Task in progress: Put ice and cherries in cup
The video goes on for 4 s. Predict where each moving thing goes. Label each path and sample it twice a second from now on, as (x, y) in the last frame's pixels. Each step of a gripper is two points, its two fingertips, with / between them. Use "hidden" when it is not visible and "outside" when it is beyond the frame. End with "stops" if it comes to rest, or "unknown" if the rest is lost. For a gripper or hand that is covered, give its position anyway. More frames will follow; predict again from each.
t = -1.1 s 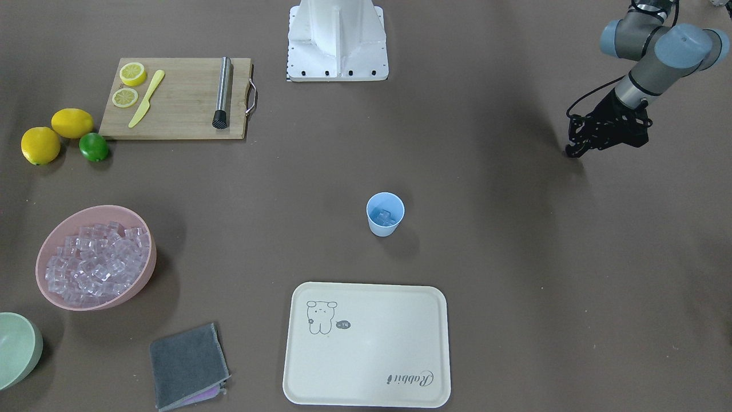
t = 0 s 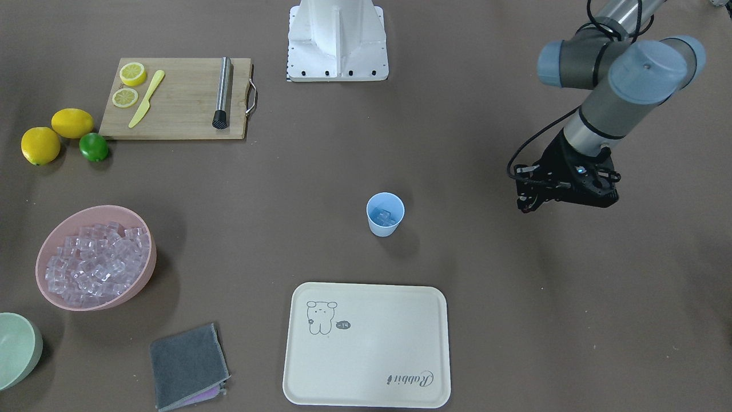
dark cherry: (525, 207) (444, 204) (392, 205) (391, 212) stops
robot's left gripper: (511, 208)/(500, 206) (424, 198)/(413, 198) (397, 202)/(385, 202) (402, 201)/(377, 200) (454, 182)/(411, 180) (585, 183)/(540, 181) outside/(699, 159) outside outside

